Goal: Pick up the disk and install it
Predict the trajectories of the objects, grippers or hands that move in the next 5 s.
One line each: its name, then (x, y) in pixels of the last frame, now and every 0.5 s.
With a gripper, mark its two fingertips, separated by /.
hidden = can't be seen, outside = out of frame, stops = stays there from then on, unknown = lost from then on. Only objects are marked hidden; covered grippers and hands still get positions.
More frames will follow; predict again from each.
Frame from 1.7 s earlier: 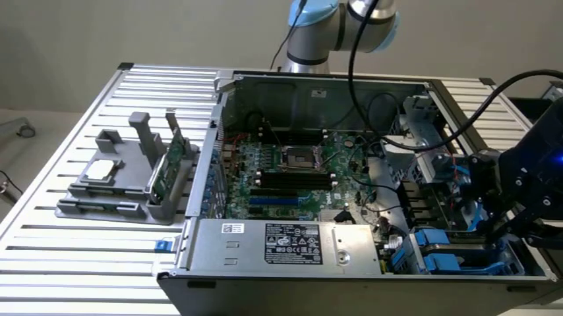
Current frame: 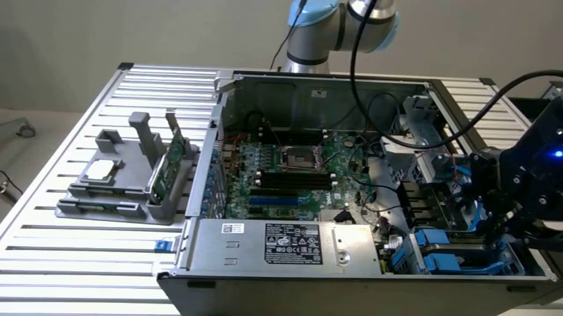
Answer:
black robot gripper: (476, 228)/(484, 242) (470, 230)/(477, 243) (464, 231)/(471, 243) (460, 231)/(467, 242) (457, 229)/(464, 240) (455, 224)/(460, 233) (452, 218)/(457, 227) stops

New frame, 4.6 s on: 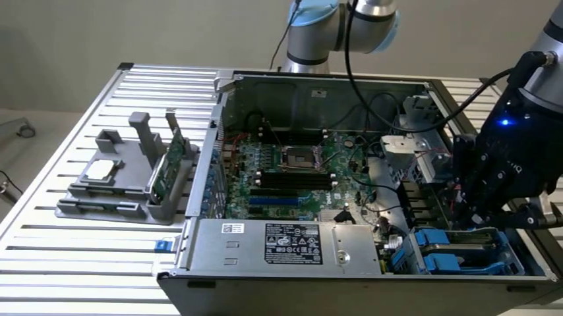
black robot gripper: (453, 218)/(457, 226) (454, 219)/(459, 228) (455, 220)/(460, 229) (457, 222)/(461, 230) (458, 223)/(462, 231) stops

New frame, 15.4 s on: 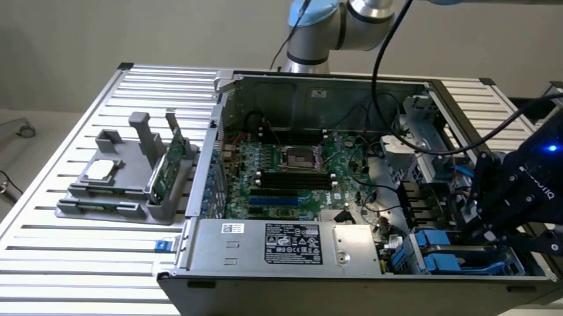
black robot gripper: (460, 233)/(464, 241) (460, 233)/(464, 241) (458, 227)/(467, 249) (457, 223)/(469, 254) (458, 221)/(470, 254) (460, 220)/(473, 252) (464, 217)/(477, 250) (466, 215)/(481, 247) (465, 214)/(480, 246) (462, 213)/(477, 245) (456, 212)/(471, 243)

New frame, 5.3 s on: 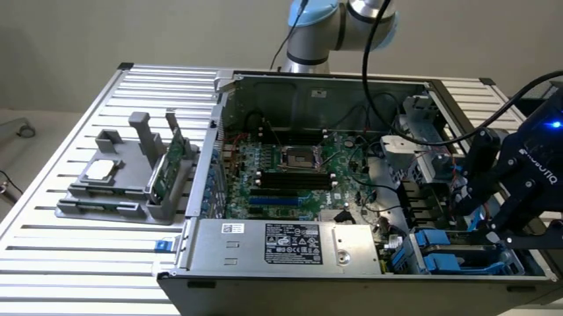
black robot gripper: (453, 212)/(468, 241) (450, 205)/(464, 233) (447, 198)/(460, 226) (443, 188)/(458, 214) (442, 183)/(458, 209) (442, 181)/(458, 207) (445, 180)/(461, 205) (448, 178)/(464, 204) (451, 177)/(466, 202) (454, 176)/(469, 200) (456, 175)/(470, 199)

